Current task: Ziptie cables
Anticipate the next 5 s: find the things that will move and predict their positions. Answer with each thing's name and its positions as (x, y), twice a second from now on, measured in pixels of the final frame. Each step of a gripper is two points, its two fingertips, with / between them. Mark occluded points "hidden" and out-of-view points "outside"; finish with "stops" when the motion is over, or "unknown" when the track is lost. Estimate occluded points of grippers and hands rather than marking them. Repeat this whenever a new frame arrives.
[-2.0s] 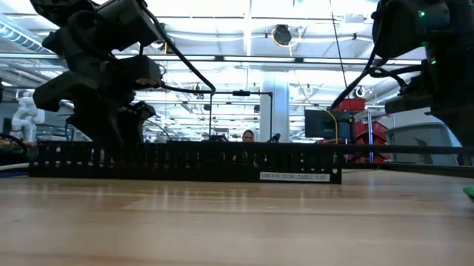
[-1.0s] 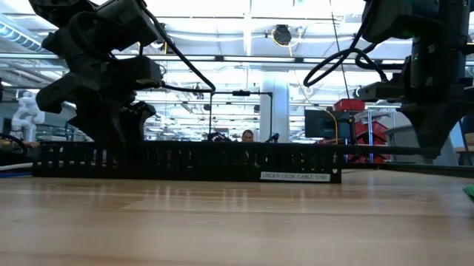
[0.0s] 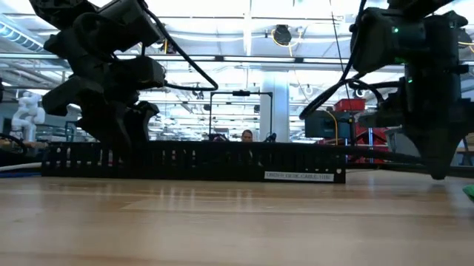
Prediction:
black slotted cable duct with white label: (193, 162) (195, 160) (200, 160) (204, 162) (205, 162) (206, 162) (209, 161) (206, 162) (201, 162) stops
long black duct cover: (281, 149) (285, 144) (290, 144) (294, 146) (295, 147) (295, 147) (295, 146) (289, 146) (284, 147) stops
bundle of coloured cables: (21, 170) (22, 170) (24, 170) (27, 170) (27, 170) (28, 170) (31, 170) (29, 170) stops
robot's left gripper: (151, 159)/(135, 160) (154, 157)/(138, 159) (155, 157)/(135, 155) (168, 139)/(148, 135) (118, 150)/(89, 149) (110, 171)/(83, 174) (110, 169)/(95, 170) (111, 169)/(96, 170) (125, 155)/(102, 151) (121, 176)/(99, 178) (115, 182)/(97, 186)
robot's right gripper: (430, 179)/(430, 179) (433, 145)/(433, 145) (426, 136)/(426, 136) (425, 136)/(425, 136) (426, 136)/(426, 136) (426, 135)/(426, 135) (427, 135)/(427, 135) (431, 115)/(431, 115) (419, 112)/(419, 112) stops

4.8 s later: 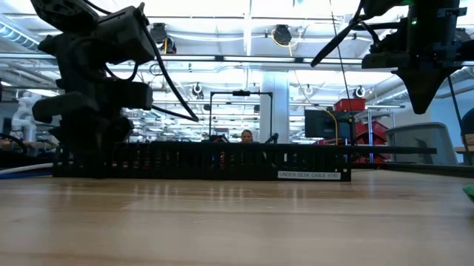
black slotted cable duct with white label: (201, 162) (201, 162) (201, 162) (201, 162) (196, 162) (173, 161) (172, 161) (172, 161) (170, 160) (168, 160) (193, 161)
long black duct cover: (284, 147) (284, 147) (284, 147) (284, 147) (278, 147) (252, 146) (251, 146) (250, 146) (238, 146) (224, 145) (252, 146)
bundle of coloured cables: (27, 170) (27, 170) (27, 170) (27, 170) (24, 170) (12, 169) (11, 169) (11, 169) (10, 169) (10, 169) (21, 170)
robot's left gripper: (117, 181)/(96, 185) (114, 182)/(96, 186) (112, 183)/(96, 187) (112, 183)/(96, 187) (112, 183)/(95, 187) (112, 183)/(95, 187) (103, 181)/(85, 184) (103, 180)/(85, 183) (104, 179)/(86, 183) (103, 180)/(85, 183) (100, 180)/(81, 183)
robot's right gripper: (419, 112)/(419, 112) (433, 112)/(433, 112) (439, 111)/(439, 111) outside (450, 158)/(450, 158) (379, 159)/(379, 159) (397, 162)/(397, 162) (405, 163)/(405, 163) (429, 161)/(429, 161) (360, 151)/(360, 151) (386, 157)/(386, 157)

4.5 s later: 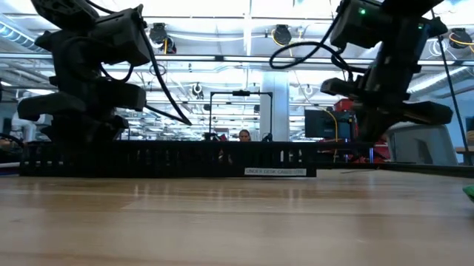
black slotted cable duct with white label: (168, 160) (193, 161) (217, 162) (241, 163) stops
long black duct cover: (224, 145) (252, 146) (279, 146) (307, 147) (302, 147) (286, 147) (286, 147) (287, 147) (285, 147) (279, 147) (273, 147)
bundle of coloured cables: (10, 169) (21, 170) (33, 170) (45, 171) stops
robot's left gripper: (103, 180)/(85, 183) (100, 180)/(81, 183) (132, 173)/(114, 175) (161, 194)/(148, 200) (161, 192)/(150, 197) stops
robot's right gripper: (360, 151)/(360, 151) (386, 157)/(386, 157) (414, 157)/(414, 157) (448, 136)/(448, 136) (459, 151)/(459, 151) (424, 157)/(424, 157) (452, 142)/(452, 142) (426, 149)/(426, 149) (443, 133)/(443, 133) (422, 161)/(422, 161) (401, 149)/(401, 149)

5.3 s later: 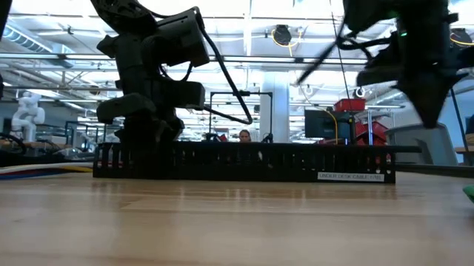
robot's right gripper: (425, 128)/(425, 128) (421, 131)/(421, 131) (396, 114)/(396, 114) (445, 151)/(445, 151) (402, 164)/(402, 164) (428, 156)/(428, 156) (400, 155)/(400, 155) (404, 152)/(404, 152) (456, 149)/(456, 149) (410, 150)/(410, 150) (439, 147)/(439, 147)

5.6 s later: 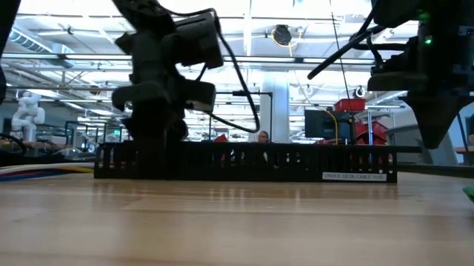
long black duct cover: (269, 146) (269, 146) (269, 146) (269, 146) (269, 146) (270, 146) (269, 146) (269, 146) (263, 146) (254, 146) (245, 146)
robot's left gripper: (170, 181)/(156, 179) (154, 138)/(142, 127) (114, 152)/(97, 142) (124, 169)/(106, 162) (126, 175)/(108, 169) (128, 180)/(111, 178) stops
robot's right gripper: (429, 147)/(429, 147) (428, 146)/(428, 146) (428, 146)/(428, 146) (429, 146)/(429, 146) (429, 146)/(429, 146) (428, 146)/(428, 146) (428, 146)/(428, 146) (428, 146)/(428, 146) (458, 130)/(458, 130) (419, 158)/(419, 158) (399, 158)/(399, 158)

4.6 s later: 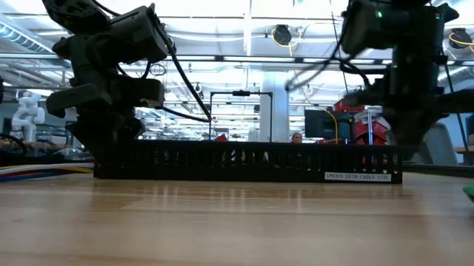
black slotted cable duct with white label: (248, 163) (246, 162) (244, 161) (232, 162) (247, 161) stops
long black duct cover: (252, 146) (243, 146) (234, 144) (216, 145) (231, 143) (232, 145) (232, 145) (231, 145) (231, 145) (239, 144) (249, 142)
bundle of coloured cables: (47, 171) (46, 171) (46, 171) (36, 169) (42, 169) (42, 171) (42, 171) (42, 171) (42, 171) (42, 169) (42, 166)
robot's left gripper: (127, 180)/(112, 179) (128, 180)/(113, 179) (127, 180)/(111, 180) (111, 175)/(88, 176) (136, 159)/(115, 150) (142, 105)/(132, 95) (100, 98)/(89, 91) (83, 110)/(67, 102) (87, 134)/(69, 129) (88, 158)/(69, 159) (106, 154)/(91, 154)
robot's right gripper: (407, 159)/(407, 159) (417, 158)/(417, 158) (372, 152)/(372, 152) (426, 159)/(426, 159) (422, 159)/(422, 159) (426, 173)/(426, 173) (406, 186)/(406, 186) (400, 186)/(400, 186) (401, 187)/(401, 187) (397, 185)/(397, 185) (396, 185)/(396, 185)

